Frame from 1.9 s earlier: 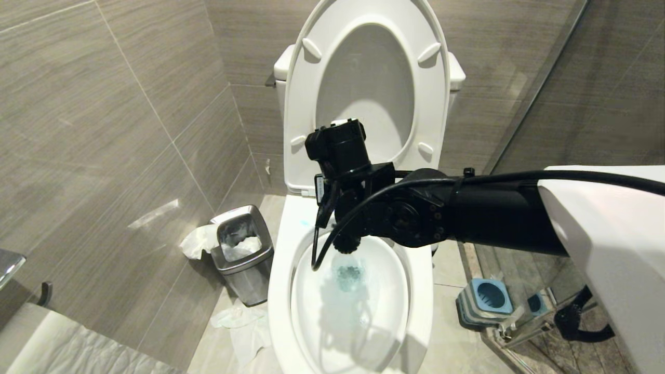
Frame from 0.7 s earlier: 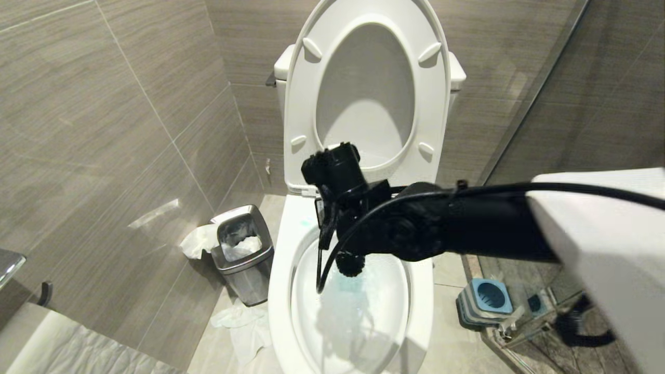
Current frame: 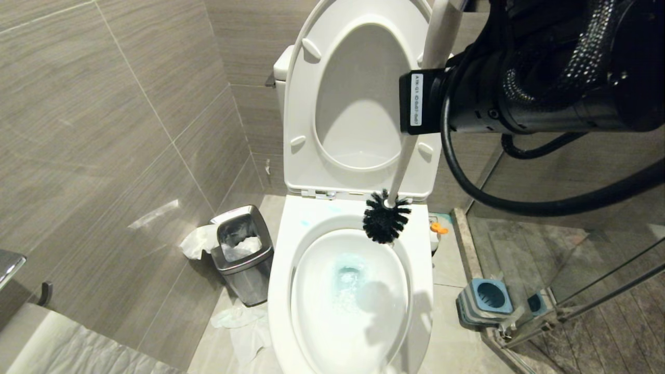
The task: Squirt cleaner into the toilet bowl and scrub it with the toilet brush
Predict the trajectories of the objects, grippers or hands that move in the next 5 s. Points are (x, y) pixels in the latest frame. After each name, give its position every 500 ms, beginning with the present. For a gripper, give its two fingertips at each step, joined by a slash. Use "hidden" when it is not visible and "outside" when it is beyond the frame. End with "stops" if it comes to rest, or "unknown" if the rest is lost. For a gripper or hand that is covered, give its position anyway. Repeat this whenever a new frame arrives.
toilet brush with white handle and black bristles: (414, 125) (410, 121) (425, 112) (473, 158) (521, 204) (530, 229) (526, 241) (520, 251) (514, 258) (515, 255) (515, 252)
right gripper: (427, 44)/(449, 46) (429, 37)/(452, 40) (447, 31)/(469, 34) (491, 97)/(508, 98) (535, 163)/(548, 161) (542, 203)/(554, 201) (537, 217)/(548, 215) (530, 226)/(541, 223) stops

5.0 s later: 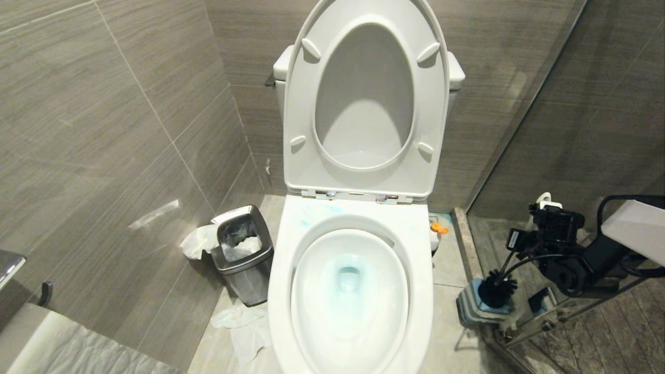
toilet brush with white handle and black bristles: (515, 252) (513, 258) (512, 260) (512, 262) (512, 264) (513, 266) (514, 269) (515, 272) stops
right gripper: (526, 229)/(537, 225) (523, 237)/(534, 234) (519, 243)/(530, 240) (517, 248)/(528, 244) (517, 251)/(529, 246) (512, 251)/(532, 250) (505, 250)/(534, 254) (497, 249)/(536, 259) (514, 245)/(555, 253) (538, 239)/(578, 244) (557, 210)/(600, 219)

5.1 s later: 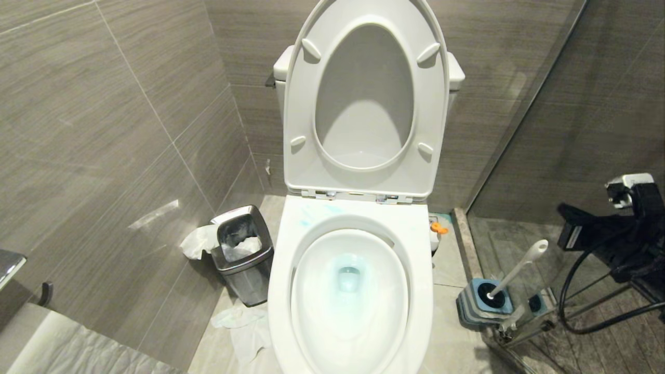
right gripper: (559, 206)/(603, 216) (567, 111)/(614, 114) outside outside outside outside outside outside outside outside outside

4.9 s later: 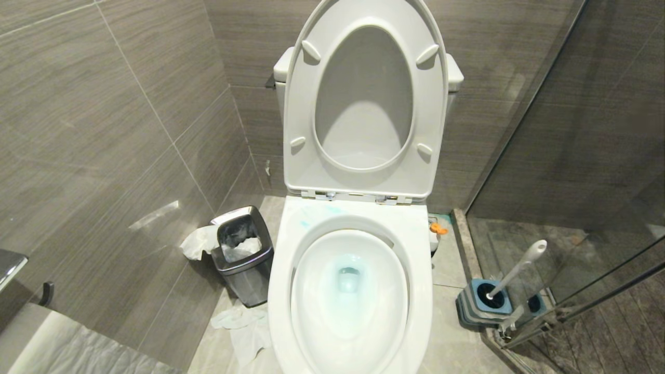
left gripper: outside outside outside outside outside outside outside outside (234, 9)/(238, 19) (220, 10)/(223, 20) (206, 11)/(208, 22)

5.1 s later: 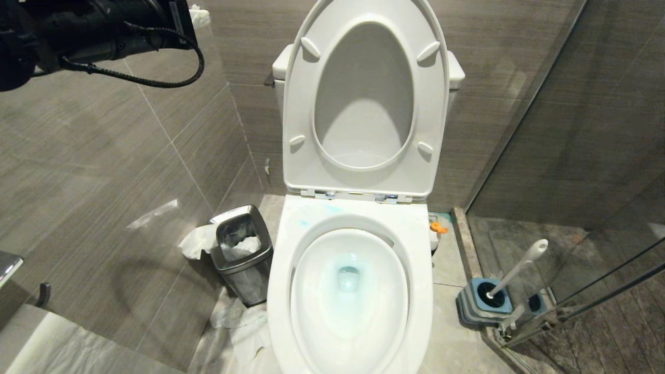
toilet brush with white handle and black bristles: (514, 274) (515, 273) (520, 267) (532, 257) (549, 247) (559, 242) (563, 241) stops
left gripper: (204, 11)/(206, 22) (200, 13)/(202, 23) (193, 2)/(195, 11) outside outside outside outside outside outside outside outside

